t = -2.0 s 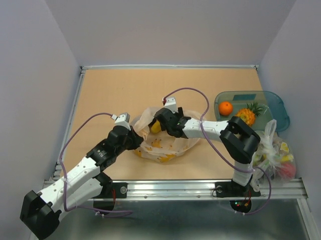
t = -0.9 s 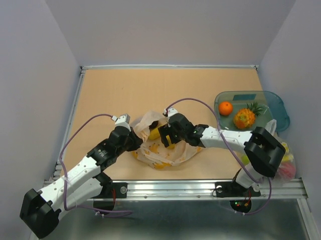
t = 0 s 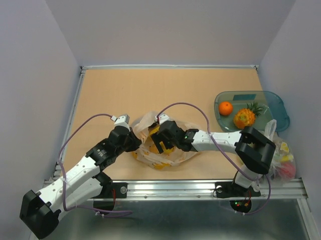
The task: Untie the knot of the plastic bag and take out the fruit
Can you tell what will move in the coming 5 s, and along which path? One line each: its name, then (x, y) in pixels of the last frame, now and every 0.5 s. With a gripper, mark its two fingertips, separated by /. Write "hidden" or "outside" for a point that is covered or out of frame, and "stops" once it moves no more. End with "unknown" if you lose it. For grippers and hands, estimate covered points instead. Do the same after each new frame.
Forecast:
yellow lemon: (167, 147) (169, 143) hidden hidden hidden (228, 122) stops
long yellow fruit: (157, 130) (157, 133) (158, 131) (158, 131) (158, 131) (158, 131) (158, 132) (157, 133) (159, 134) (162, 134) (166, 126)
robot's left gripper: (140, 141)/(140, 141) (140, 140)/(140, 140) (139, 139)/(139, 139) (139, 138)/(139, 138) (139, 138)/(139, 138) (140, 140)/(140, 140) (142, 138)/(142, 138) (144, 138)/(144, 138) (144, 141)/(144, 141) (140, 140)/(140, 140) (135, 134)/(135, 134)
robot's right gripper: (158, 146)/(171, 137) (158, 142)/(168, 135) (162, 107)/(175, 100) (220, 99)/(233, 101) (219, 110)/(236, 113) (183, 117)/(197, 118) (160, 136)/(174, 138) (150, 126)/(163, 131) (153, 128)/(159, 130) (158, 131)/(165, 133) (162, 127)/(170, 126)

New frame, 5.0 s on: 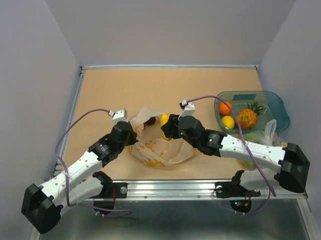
translucent plastic bag with yellow print: (165, 138) (165, 137) (165, 137) (165, 138) (165, 137) (165, 137) (169, 134) (182, 136) (176, 139) (175, 137) (173, 135)
long yellow fruit: (166, 127) (206, 109) (239, 109) (245, 105) (242, 107) (241, 106) (241, 106) hidden (241, 106) stops
dark purple plum: (150, 120) (150, 120) (150, 121) (150, 121) (149, 119) (149, 119) (154, 115) (177, 128) (172, 128) (172, 128) (167, 126)
dark red apple: hidden (140, 125) (140, 125) (140, 125) (140, 125) hidden hidden (160, 131) (159, 133) (158, 131) (155, 131)
robot's left gripper: (135, 134)/(135, 134) (133, 134)/(133, 134) (132, 135)/(132, 135) (132, 135)/(132, 135) (128, 137)/(135, 135) (128, 138)/(139, 135) (145, 122)/(145, 122) (153, 137)/(153, 137) (147, 140)/(147, 140) stops
robot's right gripper: (162, 127)/(170, 126) (203, 107)/(211, 109) (241, 102)/(247, 107) (247, 101)/(251, 109) (242, 89)/(252, 103) (232, 97)/(243, 108) (222, 104)/(234, 111) (208, 111)/(221, 112) (174, 142)/(185, 134) (169, 133)/(179, 128) (165, 126)/(175, 122)

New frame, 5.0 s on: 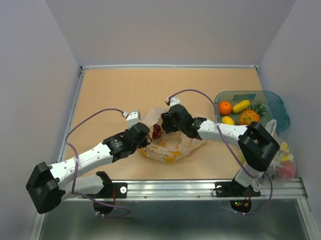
translucent plastic bag with yellow print: (173, 135) (172, 134) (172, 134) (169, 134) (166, 133) (166, 133) (166, 133) (166, 133) stops
dark purple plum: (167, 126) hidden hidden hidden hidden (233, 114) stops
dark red apple: (155, 131) (154, 131) (153, 131) (150, 129) (144, 125) (145, 126) (146, 126) (146, 126) (148, 127) stops
robot's left gripper: (146, 138)/(146, 138) (148, 139)/(148, 139) (147, 140)/(147, 140) (142, 137)/(142, 137) (134, 129)/(134, 129) (137, 127)/(137, 127) (138, 128)/(138, 128) (139, 129)/(139, 129) (139, 128)/(139, 128) (141, 131)/(141, 131) (141, 134)/(141, 134)
robot's right gripper: (165, 126)/(175, 122) (155, 121)/(165, 117) (159, 127)/(168, 123) (163, 121)/(172, 117) (198, 103)/(210, 102) (228, 103)/(241, 108) (222, 99)/(239, 104) (157, 130)/(170, 123) (146, 128)/(159, 126) (141, 126)/(153, 126) (137, 126)/(147, 127)

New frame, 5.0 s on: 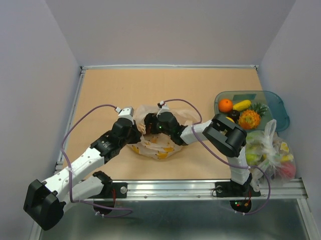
translucent plastic bag with yellow print: (164, 131) (162, 131) (159, 129) (159, 129) (158, 128) (147, 121) (138, 116) (134, 119) stops
dark red apple: (149, 127) (149, 128) hidden (243, 102) (241, 105) (246, 103) (249, 102) stops
robot's left gripper: (141, 134)/(141, 134) (134, 132)/(134, 132) (127, 129)/(127, 129) (127, 127)/(127, 127) (126, 126)/(126, 126) (122, 123)/(122, 123) (108, 108)/(108, 108) (103, 128)/(116, 118) (92, 131)/(105, 121) (74, 146)/(84, 138) (74, 147)/(85, 139)
robot's right gripper: (137, 126)/(147, 127) (145, 128)/(155, 125) (170, 123)/(184, 118) (235, 96)/(249, 102) (239, 98)/(254, 107) (242, 88)/(257, 97) (233, 86)/(249, 91) (237, 106)/(254, 106) (244, 121)/(262, 121) (249, 127)/(266, 127) (246, 127)/(262, 128)

